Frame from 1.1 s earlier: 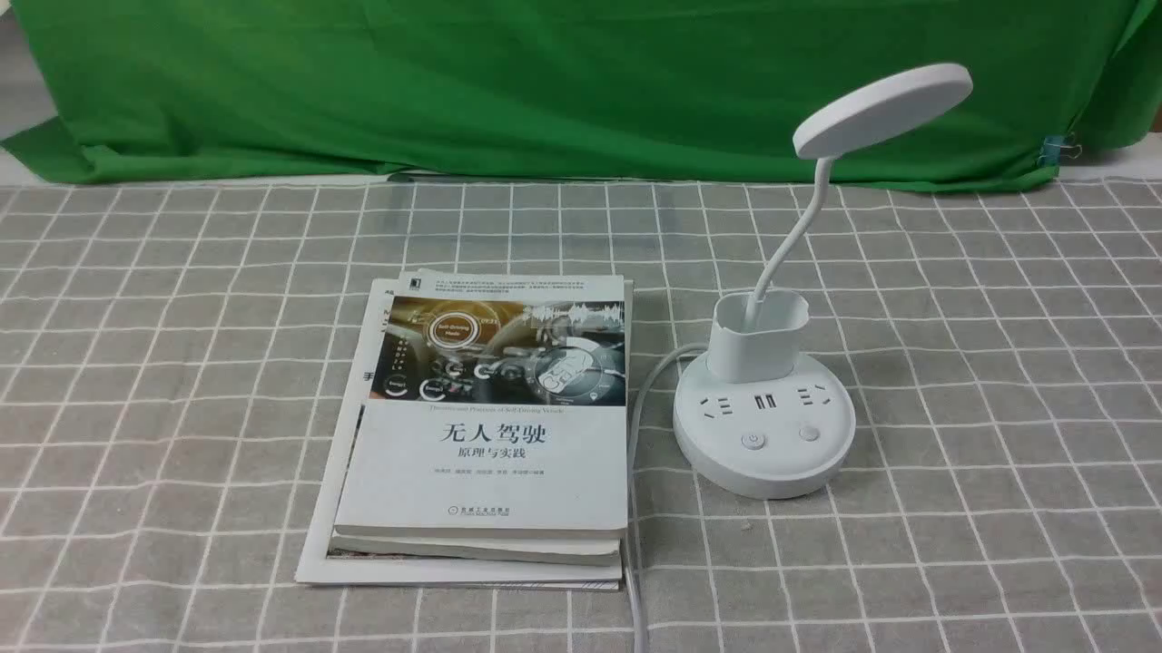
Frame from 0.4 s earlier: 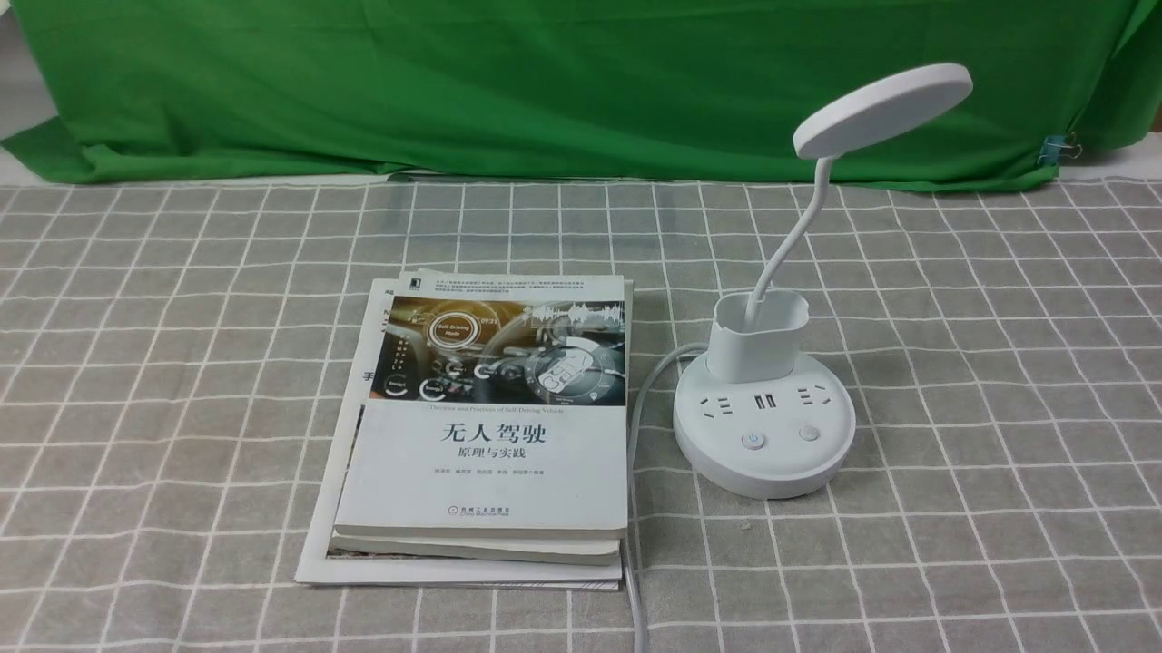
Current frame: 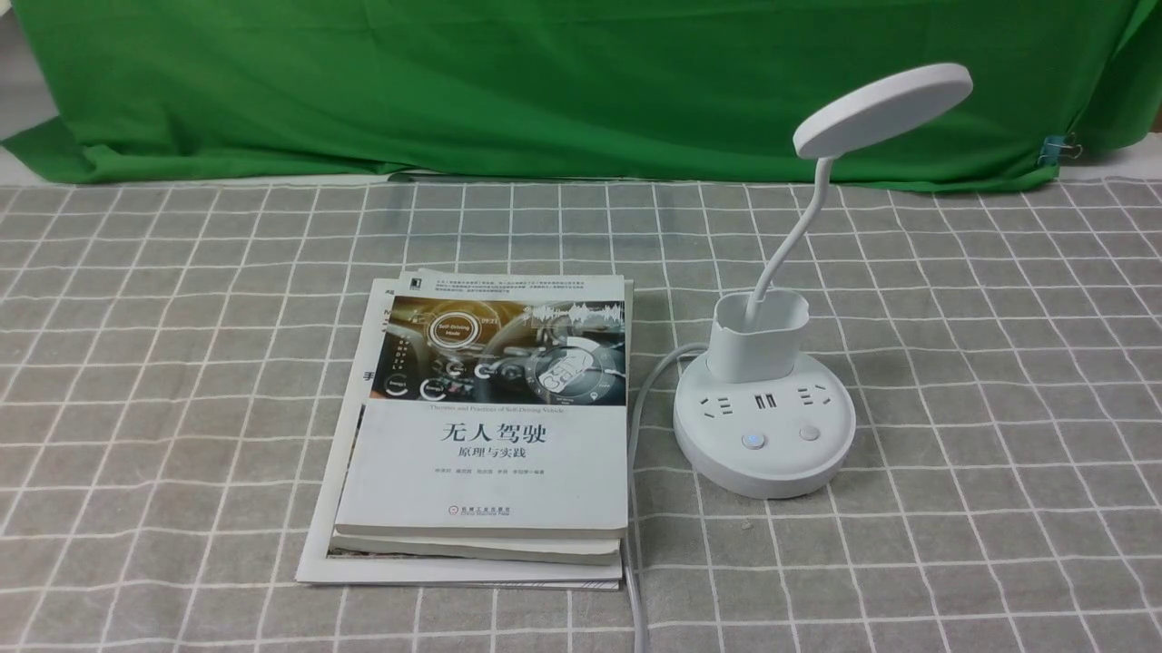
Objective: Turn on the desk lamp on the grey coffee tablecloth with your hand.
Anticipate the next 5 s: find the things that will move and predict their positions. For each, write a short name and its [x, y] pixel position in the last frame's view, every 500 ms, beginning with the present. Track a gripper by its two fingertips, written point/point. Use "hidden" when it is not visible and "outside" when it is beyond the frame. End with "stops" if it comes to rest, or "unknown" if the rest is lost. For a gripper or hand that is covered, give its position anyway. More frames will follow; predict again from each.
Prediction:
robot's right gripper: outside outside outside [983, 443]/[987, 442] [824, 420]/[827, 419] [803, 413]/[807, 412] [805, 418]/[808, 417] [806, 397]/[809, 396] [806, 424]/[809, 423] [818, 393]/[821, 391] [954, 482]/[959, 480]

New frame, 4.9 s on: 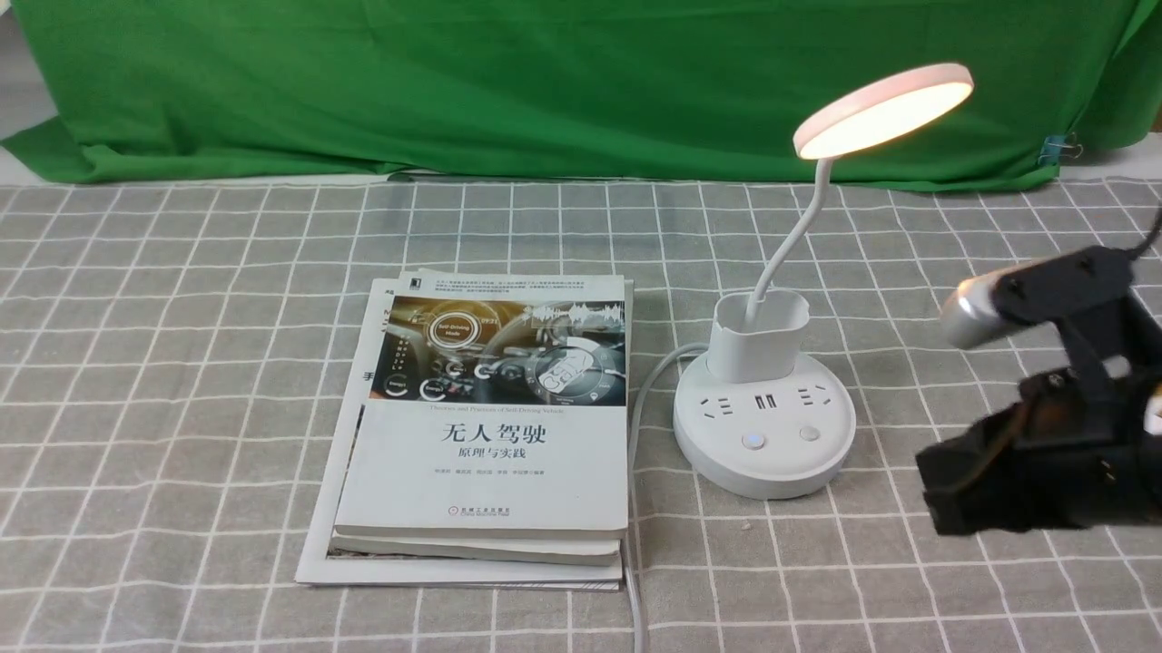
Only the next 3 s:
robot's right gripper: [929, 465]/[933, 463] [1058, 529]/[1068, 523] outside outside outside stops

